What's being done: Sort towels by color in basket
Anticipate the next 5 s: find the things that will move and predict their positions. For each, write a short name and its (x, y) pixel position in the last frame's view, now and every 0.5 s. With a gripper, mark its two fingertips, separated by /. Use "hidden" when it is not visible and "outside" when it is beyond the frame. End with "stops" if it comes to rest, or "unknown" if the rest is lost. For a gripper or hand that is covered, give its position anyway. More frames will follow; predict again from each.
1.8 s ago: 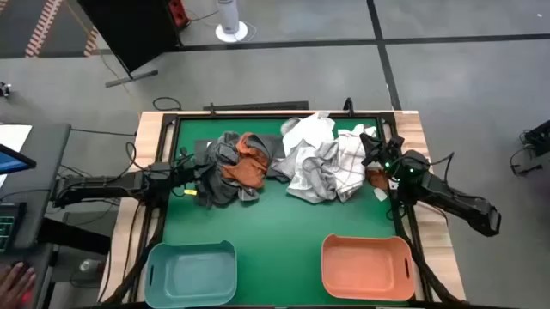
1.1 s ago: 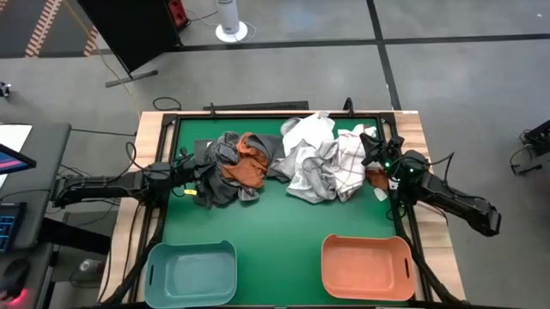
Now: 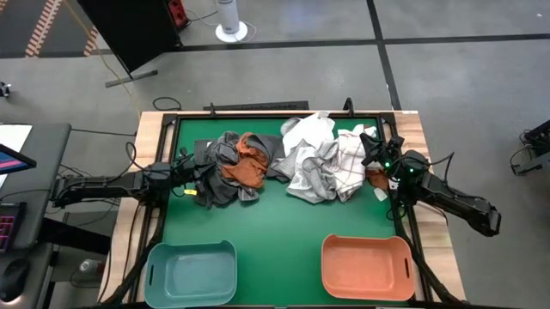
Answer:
robot's left gripper: (216, 165)/(216, 165) (216, 165)/(216, 165) (216, 165)/(216, 165) (216, 165)/(216, 165) (216, 165)/(216, 165) (215, 163)/(215, 163) (214, 156)/(214, 156) (214, 154)/(214, 154) (215, 144)/(218, 147) (229, 148)/(234, 157) (228, 160)/(228, 161)
robot's right gripper: (360, 135)/(362, 134) (360, 135)/(362, 134) (360, 135)/(362, 134) (360, 135)/(362, 134) (360, 135)/(362, 134) (361, 135)/(362, 134) (358, 137)/(358, 137) (357, 140)/(356, 140) (354, 141)/(355, 140) (346, 140)/(347, 138) (348, 136)/(349, 134)

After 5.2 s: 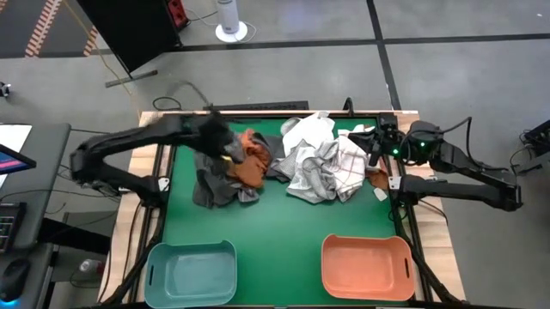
gray checked towel: (242, 159) (216, 161) (174, 186) (169, 205) (164, 234) (164, 262) (159, 275) (168, 270) (185, 257) (217, 233) (210, 249)
rust orange towel: (250, 161) (272, 160) stops
robot's left gripper: (227, 154)/(227, 154) (187, 131)/(187, 131) (150, 151)/(150, 151) (138, 165)/(138, 165) (132, 209)/(132, 209) (135, 252)/(135, 252) (92, 282)/(92, 282) (122, 267)/(122, 267) (181, 226)/(181, 226) (192, 214)/(192, 214) (165, 261)/(165, 261)
robot's right gripper: (348, 136)/(349, 134) (351, 131)/(352, 129) (358, 121)/(359, 120) stops

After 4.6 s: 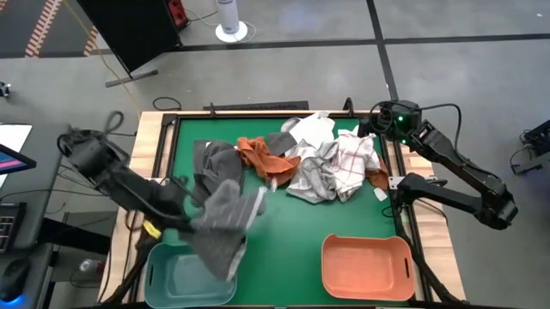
gray checked towel: (223, 228) (206, 254) (196, 270) stops
robot's left gripper: (192, 228)/(192, 228) (161, 261)/(161, 261) (176, 264)/(176, 264) (213, 283)/(213, 283) (209, 269)/(210, 269) (212, 266)/(217, 268) (205, 272)/(218, 277) (187, 226)/(202, 228) (196, 233)/(210, 236) (200, 242)/(201, 243) (199, 251)/(199, 251)
robot's right gripper: (357, 116)/(360, 116) (357, 117)/(360, 116) (357, 117)/(359, 116) (346, 129)/(347, 127) stops

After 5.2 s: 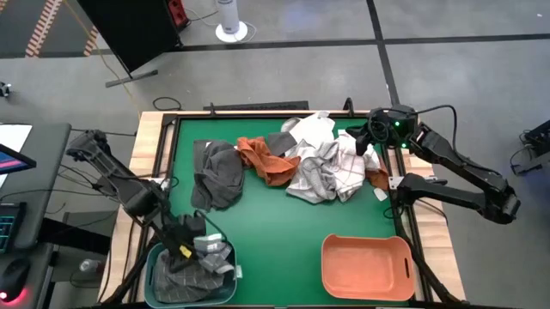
robot's left gripper: (196, 259)/(196, 259) (208, 268)/(208, 268) (218, 269)/(218, 271) (206, 259)/(210, 266) (203, 226)/(209, 231) (217, 237)/(219, 240) (217, 252)/(217, 252) (216, 266)/(216, 267) (209, 271)/(213, 276) (204, 269)/(209, 273) (183, 279)/(185, 285)

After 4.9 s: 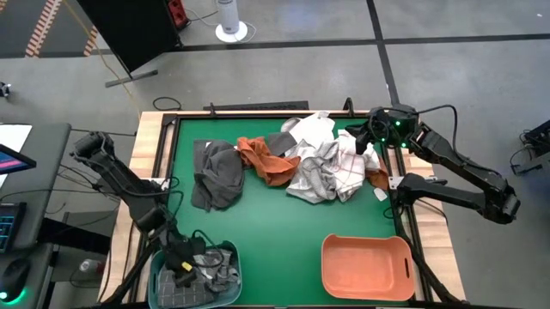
white plaid towel: (353, 161) (353, 161) (353, 161) (353, 161) (353, 161) (353, 162) (343, 167) (343, 179) (383, 215) (392, 232) (387, 252)
robot's left gripper: (184, 282)/(186, 288) (188, 279)/(190, 283) (196, 266)/(197, 269) (209, 197)/(212, 199) (211, 191)/(216, 192) (199, 183)/(204, 185) (197, 178)/(200, 182) (199, 177)/(201, 182) (199, 172)/(201, 176) stops
robot's right gripper: (345, 129)/(347, 127) (345, 129)/(346, 127) (340, 133)/(342, 131) (335, 164)/(336, 159) (331, 181)/(331, 166) (346, 186)/(346, 176) (341, 177)/(341, 177) (352, 176)/(352, 175) (420, 178)/(418, 178) (420, 213)/(420, 213) (415, 242)/(414, 242)

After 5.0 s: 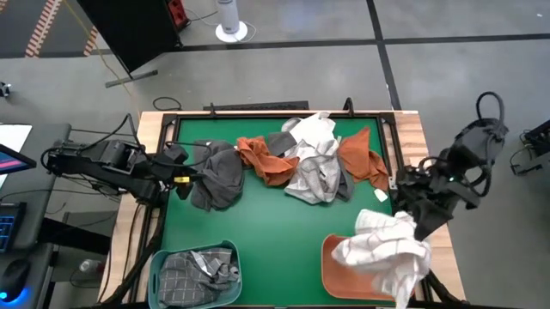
white plaid towel: (387, 252) (382, 258) (378, 264) (372, 270) (367, 274) stops
robot's left gripper: (197, 173)/(200, 177) (196, 173)/(199, 178) (193, 176)/(196, 180) (193, 177)/(195, 181) (193, 177)/(195, 182) (190, 180)/(192, 185) stops
robot's right gripper: (415, 242)/(414, 242) (397, 282)/(397, 282) (390, 253)/(390, 253) (409, 266)/(410, 265) (369, 272)/(370, 272) (363, 268)/(364, 268) (358, 263)/(366, 259) (371, 259)/(387, 254) (378, 285)/(396, 280) (346, 269)/(361, 263) (334, 255)/(335, 255)

